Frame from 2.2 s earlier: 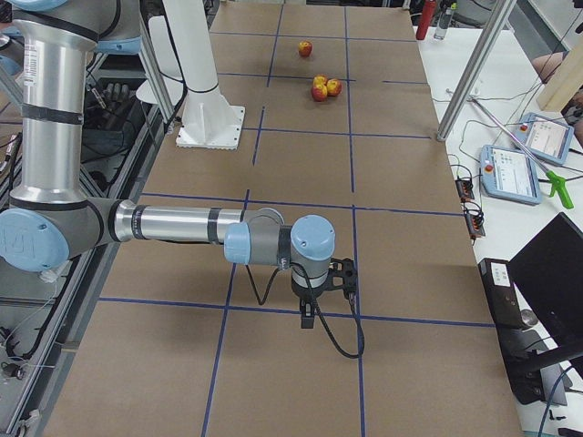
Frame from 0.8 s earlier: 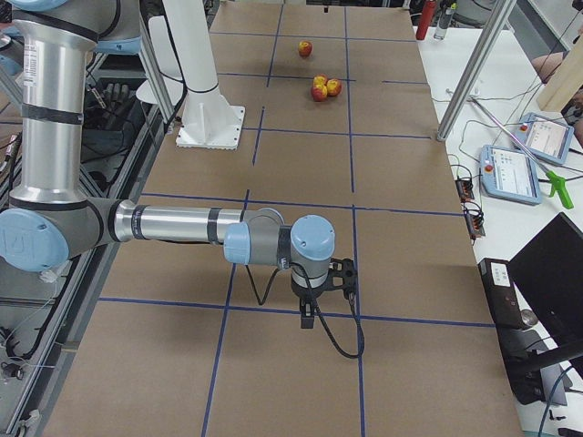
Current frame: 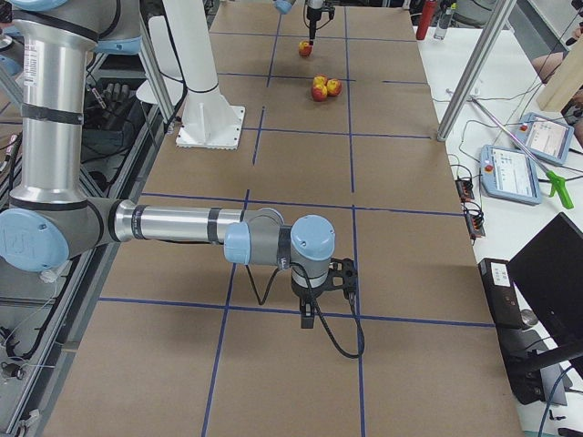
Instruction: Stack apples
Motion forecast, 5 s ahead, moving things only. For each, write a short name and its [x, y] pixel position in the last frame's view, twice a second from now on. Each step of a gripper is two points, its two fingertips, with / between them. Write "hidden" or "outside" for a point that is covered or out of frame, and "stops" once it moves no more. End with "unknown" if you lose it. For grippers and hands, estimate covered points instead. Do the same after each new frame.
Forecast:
red-yellow apple: [305, 48] [305, 48] [305, 48] [305, 48] [314, 56] [323, 63] [324, 68] [324, 73] [324, 76] stops
right gripper: [311, 45]/[312, 38] [309, 47]/[309, 41] [306, 49]/[307, 44] [304, 52]/[305, 46] [313, 59]/[314, 54] [323, 67]/[324, 61] [324, 72]/[325, 66] [324, 76]/[325, 70] [324, 80]/[324, 73] [324, 81]/[324, 74] [324, 73]/[325, 65]

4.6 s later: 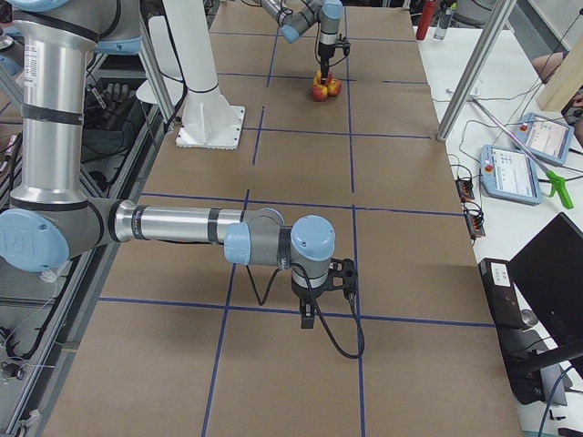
right gripper: [323, 82]/[324, 75] [325, 69]/[325, 62] outside outside outside outside outside outside outside outside outside

